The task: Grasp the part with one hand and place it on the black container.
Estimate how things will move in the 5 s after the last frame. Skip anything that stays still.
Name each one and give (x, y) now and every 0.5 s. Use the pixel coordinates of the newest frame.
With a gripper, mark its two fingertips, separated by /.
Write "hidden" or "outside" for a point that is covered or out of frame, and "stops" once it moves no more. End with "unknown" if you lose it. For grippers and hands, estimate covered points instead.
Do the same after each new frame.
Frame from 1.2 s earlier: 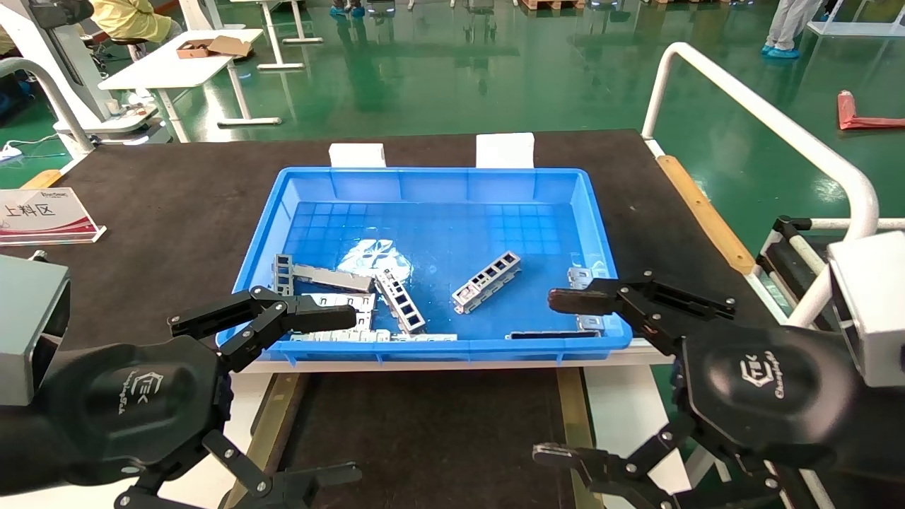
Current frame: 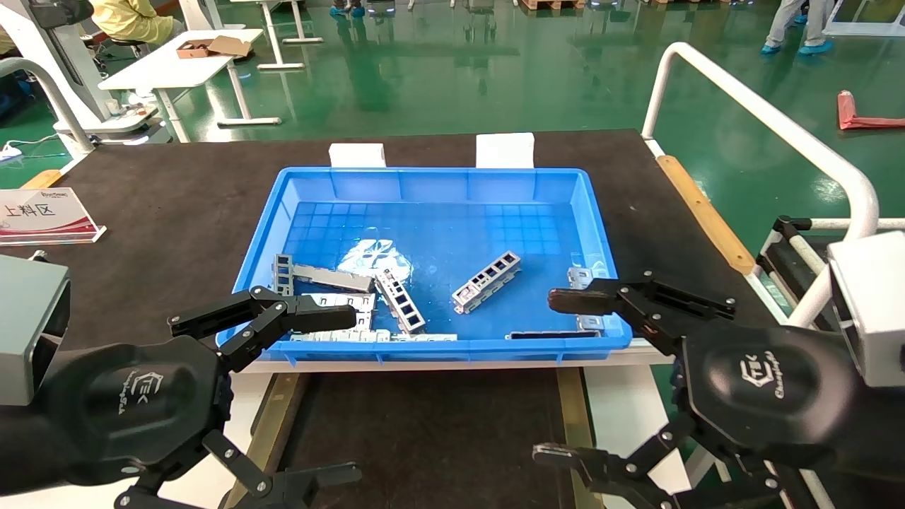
grey slotted metal part: (486, 281) (486, 281) (486, 281) (486, 281) (486, 281) (486, 281) (486, 281) (486, 281) (486, 281) (506, 256) (520, 258)
robot's left gripper: (337, 461)/(336, 334) (346, 442)/(341, 324) (408, 386)/(389, 294) (464, 309)/(436, 247) (492, 281)/(462, 232) (492, 287)/(461, 244) (486, 302)/(455, 262) (484, 308)/(457, 274) (484, 298)/(468, 279) (494, 273)/(487, 264) (510, 256)/(503, 246)
robot's right gripper: (547, 450)/(548, 294) (547, 450)/(548, 294) (547, 450)/(548, 294) (547, 450)/(548, 294) (547, 450)/(548, 294) (547, 450)/(548, 294) (546, 449)/(547, 295) (536, 433)/(539, 304) (521, 396)/(523, 329) (517, 370)/(517, 352) (516, 364)/(517, 357)

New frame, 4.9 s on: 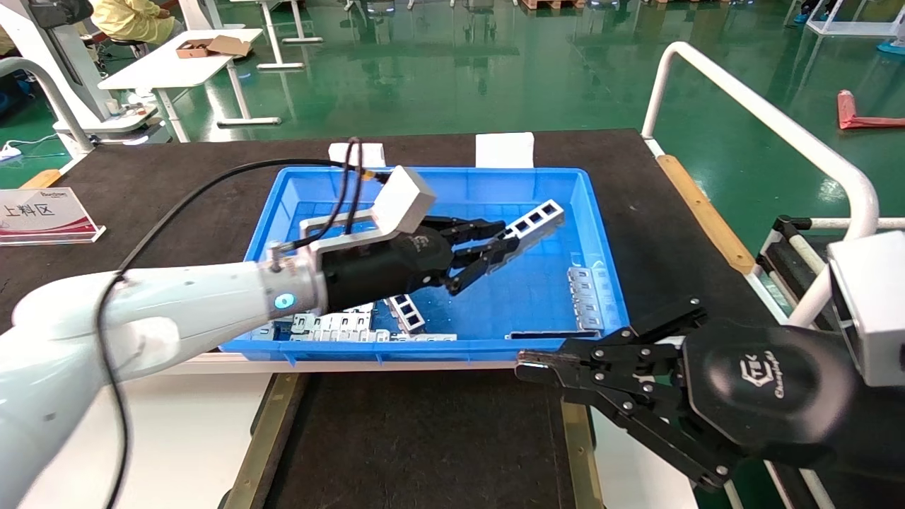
grey slotted metal part: (522, 236) (513, 345) (505, 455) (479, 459) (461, 433) stops
robot's left gripper: (507, 252)/(500, 242) (515, 342)/(509, 328) (493, 470)/(485, 456) (459, 461)/(450, 453) (453, 436)/(444, 433) (455, 424)/(445, 423) (452, 426)/(443, 426) (452, 435)/(443, 435) (457, 434)/(445, 434) (463, 440)/(435, 435) (458, 454)/(418, 433)
robot's right gripper: (516, 364)/(517, 357) (516, 364)/(517, 357) (516, 364)/(517, 357) (516, 364)/(517, 357) (516, 364)/(517, 357) (516, 364)/(517, 357) (516, 364)/(517, 357) (516, 364)/(517, 357) (517, 371)/(518, 350) (522, 400)/(525, 326) (537, 435)/(540, 303)

